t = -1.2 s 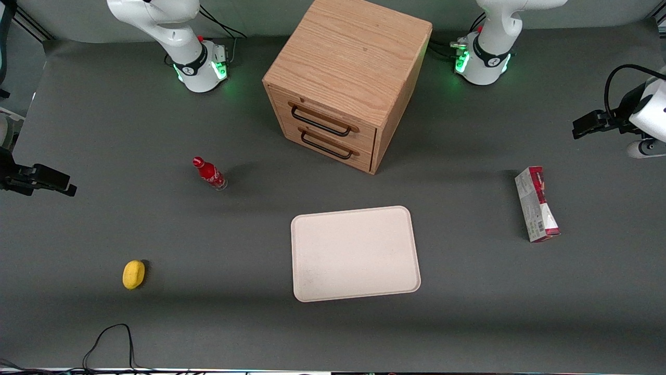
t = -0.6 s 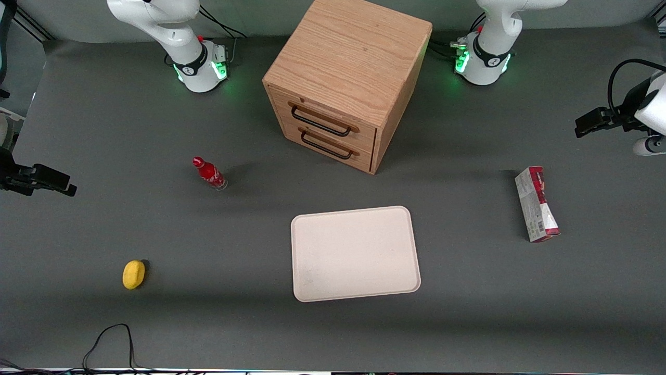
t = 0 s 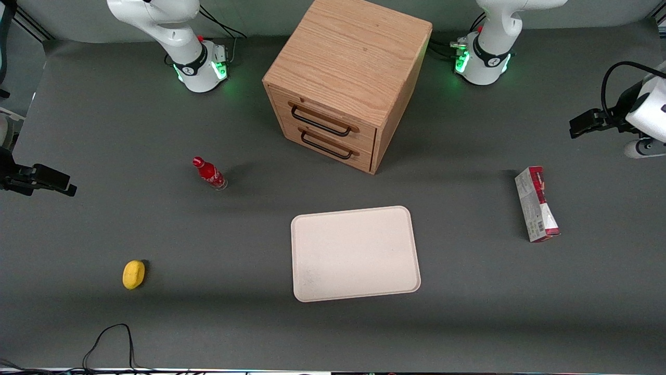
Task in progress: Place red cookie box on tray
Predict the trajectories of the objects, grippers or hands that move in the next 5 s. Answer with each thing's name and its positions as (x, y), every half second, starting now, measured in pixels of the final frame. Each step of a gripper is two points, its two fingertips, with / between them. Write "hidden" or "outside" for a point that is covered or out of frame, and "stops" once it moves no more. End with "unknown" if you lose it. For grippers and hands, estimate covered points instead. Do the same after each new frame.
red and white cookie box: (537, 204) (537, 204) (537, 204) (537, 204) (537, 204) (537, 204) (537, 204) (545, 199) (547, 183) (547, 163) (526, 164)
gripper: (573, 134)/(617, 129) (619, 128)/outside (628, 145)/outside (574, 186)/(611, 182) (530, 200)/(561, 197) (525, 204)/(553, 201) (534, 204)/(540, 203) (544, 200)/(545, 199) (583, 160)/(584, 160) (607, 132)/(608, 132) (499, 168)/(500, 168)

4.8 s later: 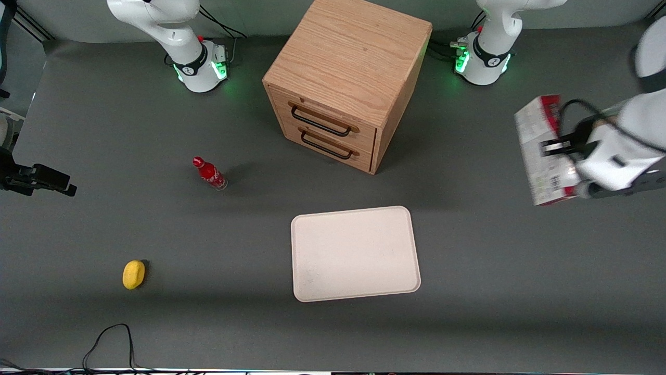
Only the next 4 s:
red and white cookie box: (547, 150) (488, 189) (428, 228) (402, 245) stops
gripper: (547, 150)/(548, 150) (424, 208)/(425, 208) (403, 239)/(404, 239) (400, 246)/(401, 246) (400, 246)/(401, 246) (394, 250)/(416, 245) (428, 231)/(463, 226) (504, 176)/(545, 171) (563, 147)/(606, 139)

